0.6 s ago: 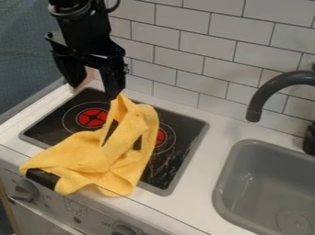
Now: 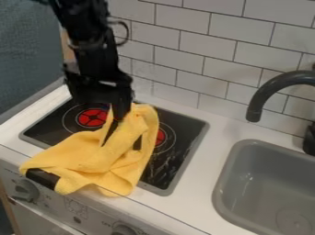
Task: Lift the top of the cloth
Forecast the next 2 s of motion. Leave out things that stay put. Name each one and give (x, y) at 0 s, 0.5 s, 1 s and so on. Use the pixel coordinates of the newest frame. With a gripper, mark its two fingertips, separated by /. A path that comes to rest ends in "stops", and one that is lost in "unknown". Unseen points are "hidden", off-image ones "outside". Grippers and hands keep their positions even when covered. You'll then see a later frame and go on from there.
yellow cloth: (102, 153) (102, 154) (102, 154) (108, 144) (115, 134)
black robot gripper: (81, 103)/(120, 121) (98, 130)/(129, 139) (101, 137)/(130, 147) (109, 124)/(137, 133) (117, 111)/(145, 119)

